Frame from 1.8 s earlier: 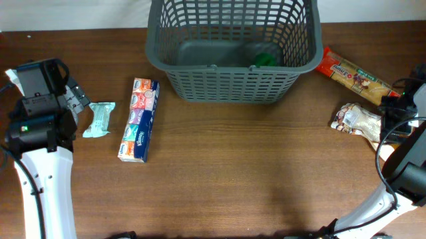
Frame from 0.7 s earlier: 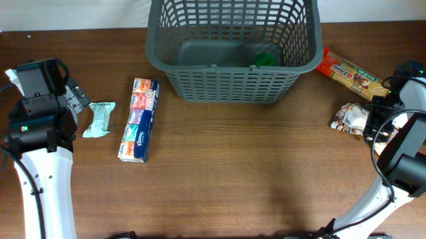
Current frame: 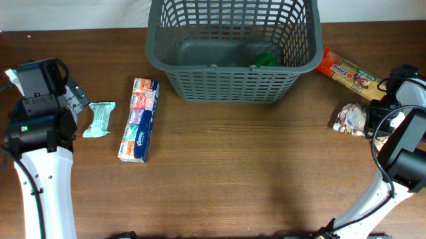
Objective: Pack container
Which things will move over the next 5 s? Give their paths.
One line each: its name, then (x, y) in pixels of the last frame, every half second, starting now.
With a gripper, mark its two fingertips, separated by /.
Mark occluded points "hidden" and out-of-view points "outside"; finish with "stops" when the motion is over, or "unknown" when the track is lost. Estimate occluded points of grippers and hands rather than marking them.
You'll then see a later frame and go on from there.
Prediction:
beige and brown snack bag: (371, 127) hidden hidden hidden (256, 22) (251, 37) (244, 55) (244, 63) stops
green-lidded jar: (265, 64) (265, 64) (265, 64) (265, 64) (265, 64) hidden (272, 64) stops
robot's right gripper: (368, 128)/(367, 136) (367, 124)/(367, 124) outside outside (246, 2)/(246, 2) (250, 42)/(250, 42) (248, 45)/(257, 44) (250, 32)/(269, 31) outside outside (406, 23)/(410, 59)

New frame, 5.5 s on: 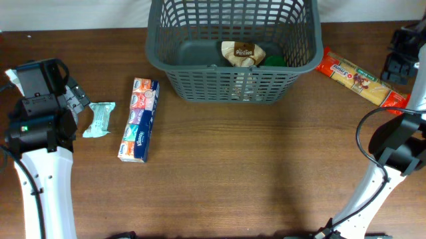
red and yellow spaghetti pack: (363, 81) (363, 81) (363, 81) (363, 81) (362, 81) (362, 80) (361, 77) (402, 28) (345, 23) (272, 30) (273, 36)
robot's right gripper: (389, 49)/(381, 79) (380, 59)/(370, 85) (374, 75)/(363, 97) (378, 80)/(365, 101) (373, 83)/(362, 103) (368, 90)/(367, 91) (369, 84)/(369, 85) outside outside outside outside

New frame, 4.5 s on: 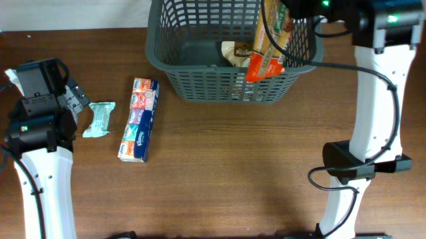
beige and brown snack bag: (244, 63) (244, 63) (243, 63) (242, 65) (243, 63) (245, 62) (250, 62) stops
red and yellow spaghetti pack: (272, 30) (273, 36) (272, 43) (264, 52) (262, 55) (264, 56) (270, 56) stops
grey plastic basket: (234, 45) (234, 45) (234, 46) (232, 48) (234, 48) (237, 48) (244, 47) stops
green-lidded jar: hidden hidden (274, 67) (276, 70) (279, 68) (283, 67) (289, 67) stops
robot's left gripper: (32, 116)/(69, 94) (32, 116)/(69, 94) (32, 116)/(69, 94) (32, 116)/(69, 94) (32, 116)/(69, 94) (32, 116)/(69, 94) (32, 116)/(69, 94) (32, 116)/(69, 94) (32, 116)/(69, 94) (32, 115)/(68, 92) (47, 110)/(83, 88)
robot's right gripper: outside outside (278, 17)/(279, 17) (268, 37)/(270, 37) (255, 34)/(282, 39) (267, 20)/(291, 30) outside outside outside outside (420, 56)/outside

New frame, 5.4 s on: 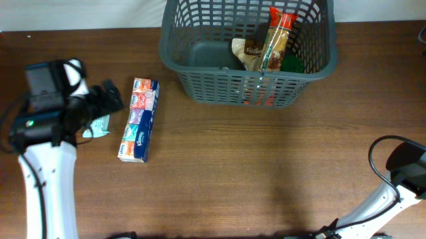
Kleenex tissue multipack: (138, 120) (138, 120) (138, 120) (139, 120) (142, 113) (130, 82) (123, 36) (181, 31) (226, 30) (223, 39) (220, 48)
robot's left gripper: (86, 107)/(119, 94) (127, 113)/(160, 108) (126, 118)/(157, 118) (134, 125)/(160, 126) (144, 125)/(149, 124) (124, 77)/(130, 76) outside outside (223, 8)/(228, 8) (221, 33)/(226, 33) (215, 32)/(232, 33)

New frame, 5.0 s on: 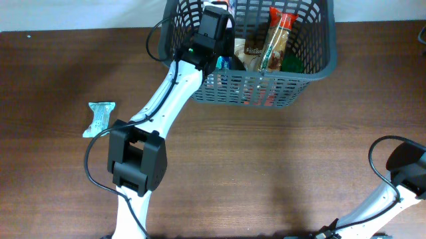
robot's left gripper: (215, 32)/(232, 33) (207, 14)/(230, 16) outside (58, 58)/(96, 54) (63, 94)/(93, 90) (81, 117)/(109, 114) (79, 114)/(109, 111) (88, 127)/(117, 124) (104, 124)/(105, 124) (126, 2)/(127, 2) outside

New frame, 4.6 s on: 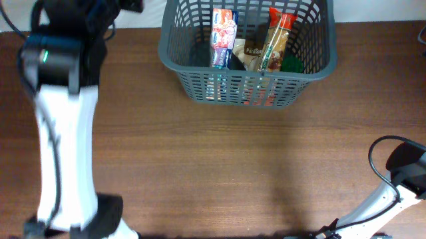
small teal packet: hidden hidden (240, 15) (240, 36) (239, 51) stops
robot's left gripper: outside outside (236, 18)/(237, 19) (225, 33)/(246, 40) (219, 6)/(252, 15) outside (72, 17)/(126, 17) outside/(75, 74) (8, 88)/(81, 90) (7, 89)/(80, 92) outside/(56, 101)

